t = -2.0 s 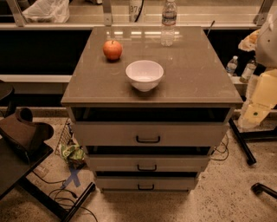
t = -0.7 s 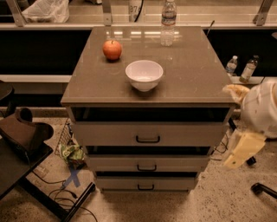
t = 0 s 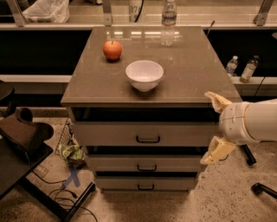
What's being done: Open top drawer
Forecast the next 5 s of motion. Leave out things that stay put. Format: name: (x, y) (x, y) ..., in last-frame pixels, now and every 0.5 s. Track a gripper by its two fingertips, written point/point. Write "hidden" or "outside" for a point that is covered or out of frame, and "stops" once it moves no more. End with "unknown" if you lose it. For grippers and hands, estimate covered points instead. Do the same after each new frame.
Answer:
white robot gripper with yellow fingers: (205, 94)/(201, 163) (203, 101)/(197, 168) (196, 114)/(190, 176) (189, 116)/(187, 172) (186, 117)/(184, 165) (185, 119)/(183, 155) (184, 120)/(181, 146) (184, 123)/(182, 140) stops

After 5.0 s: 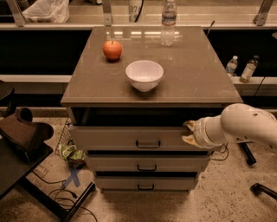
gray drawer with black handle: (149, 131) (149, 131) (149, 131) (149, 131) (149, 131) (149, 131) (149, 131) (149, 133) (150, 135) (150, 137) (150, 138)
white robot gripper with yellow fingers: (184, 124)/(182, 137) (184, 124)/(182, 137) (184, 124)/(182, 137) (184, 121)/(183, 145) (187, 113)/(186, 166) (184, 118)/(183, 160) (183, 123)/(181, 149) (184, 128)/(183, 143) (185, 134)/(185, 148) (189, 139)/(190, 151) (192, 140)/(193, 153)

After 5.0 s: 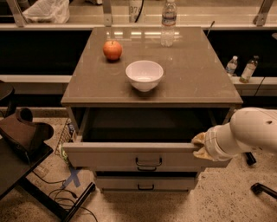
gray drawer with black handle: (150, 138) (150, 140) (150, 143) (150, 145) (151, 149) stops
white robot gripper with yellow fingers: (192, 140)/(193, 153) (194, 143)/(195, 156) (199, 150)/(200, 163) (204, 155)/(206, 168) (208, 162)/(210, 175) (208, 163)/(210, 176) (209, 164)/(210, 178) (209, 158)/(213, 184) (211, 142)/(222, 203) (210, 134)/(219, 183) (208, 126)/(215, 163)

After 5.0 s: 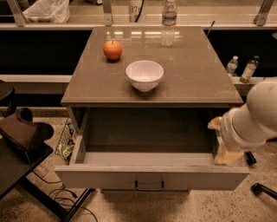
gray drawer with black handle: (151, 150) (151, 150) (151, 150) (151, 150) (151, 150) (151, 150) (151, 151) (151, 158) (151, 166) (151, 172) (151, 179)
white robot gripper with yellow fingers: (208, 126)/(215, 163) (203, 131)/(207, 156) (197, 137)/(200, 150) (193, 141)/(194, 147) (193, 144)/(194, 149) (194, 152)/(196, 158) (196, 161)/(198, 166) (198, 168)/(200, 174) (203, 182)/(204, 188) (204, 193)/(206, 200) (205, 205)/(208, 212)

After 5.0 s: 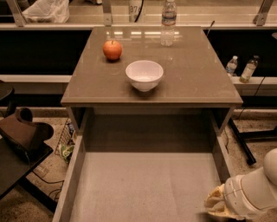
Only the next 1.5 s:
white robot gripper with yellow fingers: (205, 205)/(208, 212) (204, 203)/(207, 211) (204, 187)/(213, 217) (204, 171)/(218, 220)

